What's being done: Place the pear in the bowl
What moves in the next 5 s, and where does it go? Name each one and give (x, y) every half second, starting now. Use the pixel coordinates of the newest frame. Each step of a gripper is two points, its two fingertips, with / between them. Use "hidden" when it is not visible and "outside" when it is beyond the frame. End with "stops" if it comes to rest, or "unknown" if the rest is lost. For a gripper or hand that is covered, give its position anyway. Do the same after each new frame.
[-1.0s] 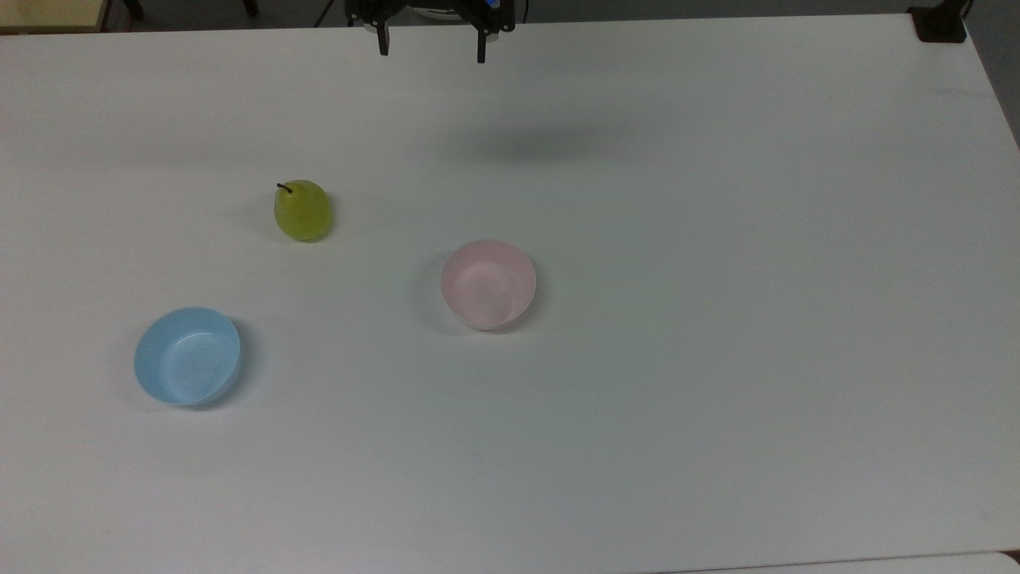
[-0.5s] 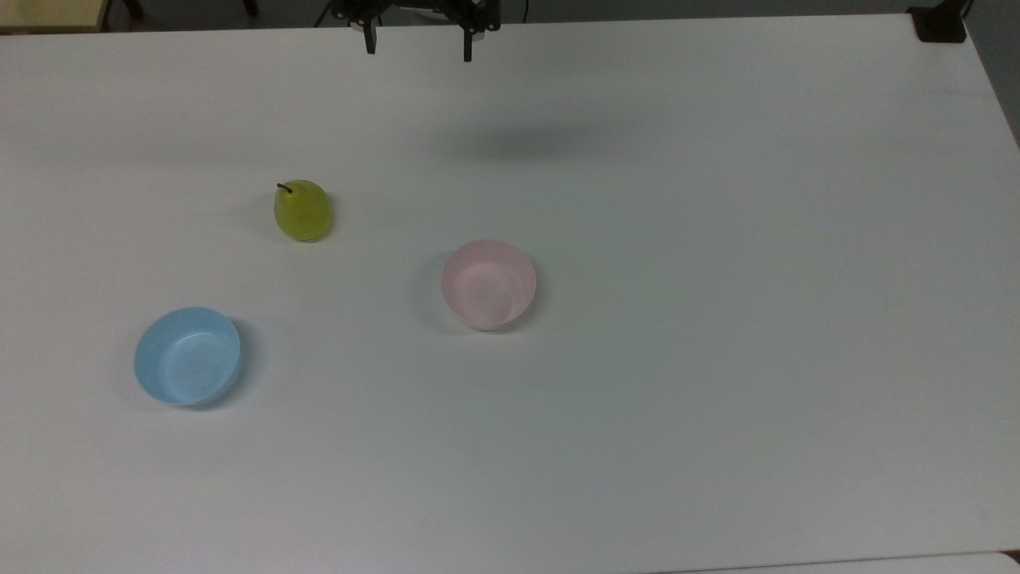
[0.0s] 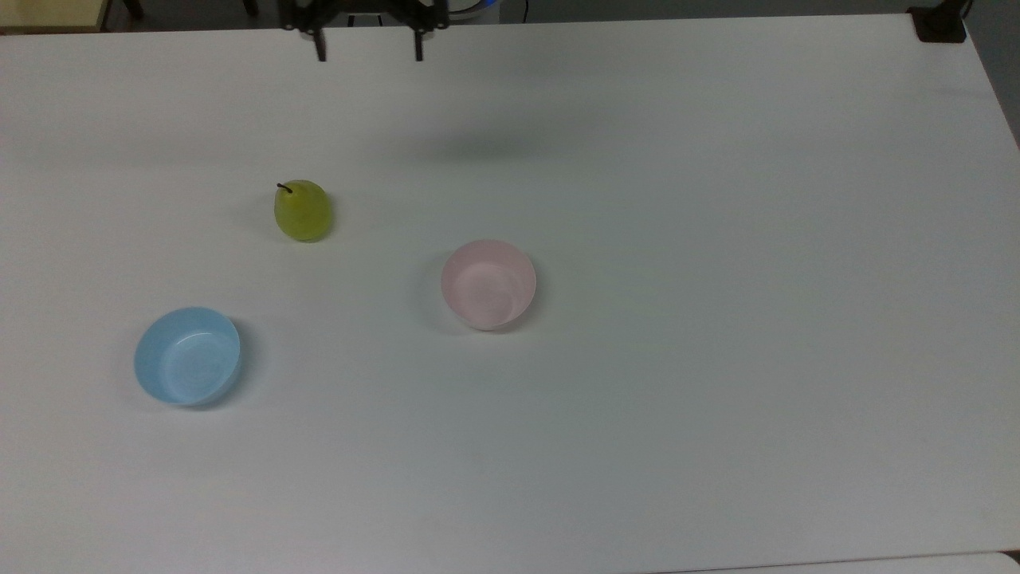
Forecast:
green pear: (303, 210) (303, 210) (303, 210) (303, 211) (304, 212) (284, 194) (305, 182) (389, 194) (482, 221) (499, 271) (497, 289)
gripper: (324, 55)/(412, 55) (254, 93)/(335, 92) (252, 167)/(324, 166) (269, 211)/(337, 209) (284, 218)/(331, 217) (266, 199)/(315, 199) (238, 167)/(294, 172) (365, 187)/(422, 191) (456, 218)/(512, 217) (477, 275)/(529, 273) (477, 295)/(527, 293)

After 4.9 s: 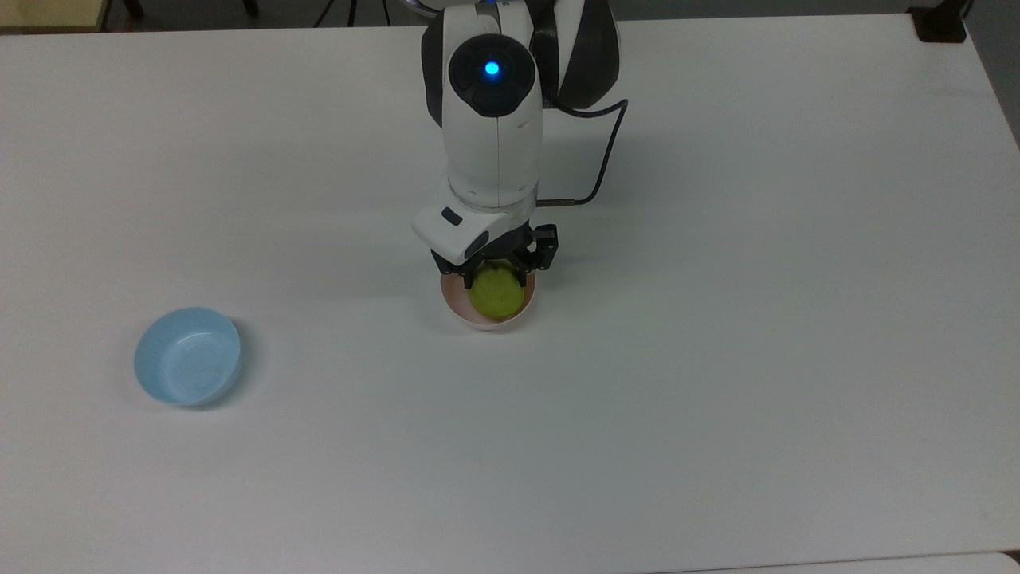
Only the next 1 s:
gripper: (477, 294)/(527, 292) (457, 288)/(531, 286) (428, 198)/(509, 198)

